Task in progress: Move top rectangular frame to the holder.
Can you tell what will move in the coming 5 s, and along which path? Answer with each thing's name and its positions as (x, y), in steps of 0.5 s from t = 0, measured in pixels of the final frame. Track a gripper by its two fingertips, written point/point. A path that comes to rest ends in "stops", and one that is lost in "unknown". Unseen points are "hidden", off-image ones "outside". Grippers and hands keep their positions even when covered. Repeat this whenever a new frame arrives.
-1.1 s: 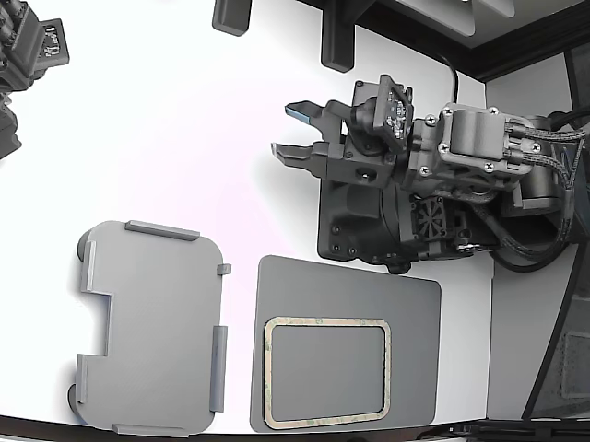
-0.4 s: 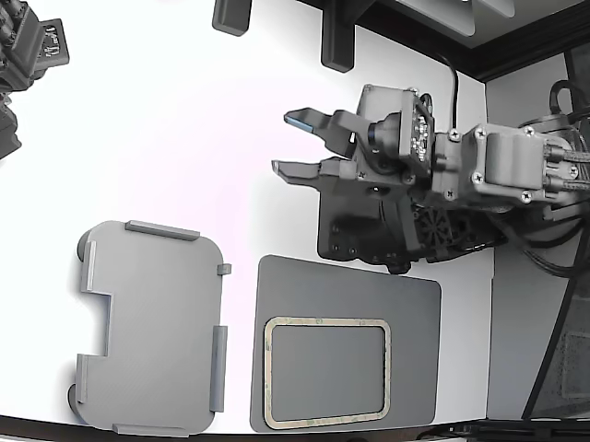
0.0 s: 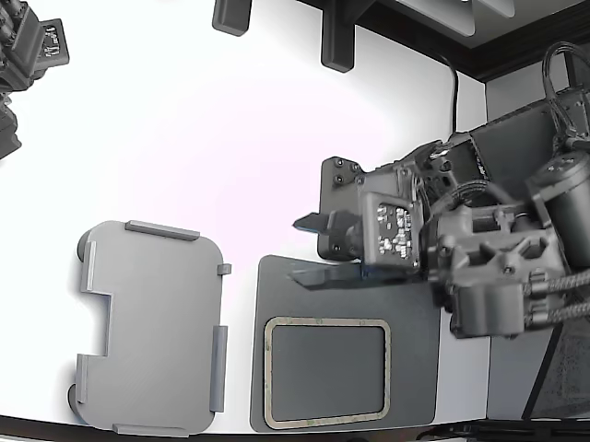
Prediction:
beige rectangular frame: (327, 373) (327, 373) (327, 373) (327, 373) (327, 373) (327, 373) (327, 373) (328, 374) (328, 386) (294, 415) (196, 366)
right gripper: (294, 225)/(289, 275) (313, 296)/(305, 341) (312, 307)/(307, 346) (305, 305)/(303, 342) (305, 302)/(304, 336) (307, 308)/(306, 331) (307, 315)/(306, 328) (308, 320)/(307, 326) (311, 325)/(310, 332) (302, 337)/(299, 345) (242, 310)/(240, 315)

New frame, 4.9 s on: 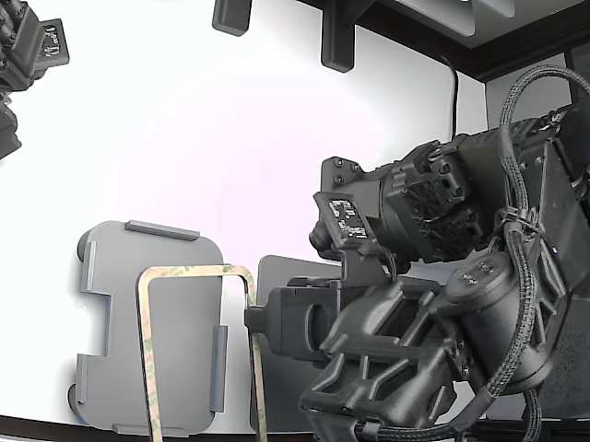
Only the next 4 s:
beige rectangular frame: (203, 372) (171, 342) (158, 334) (157, 332) (158, 330) stops
right gripper: (247, 313)/(245, 319) (220, 297)/(218, 302) (209, 292)/(207, 296) (207, 290)/(206, 295) (207, 289)/(205, 295) (202, 281)/(198, 290) (234, 203)/(218, 223) (277, 118)/(260, 155) (287, 105)/(275, 147)

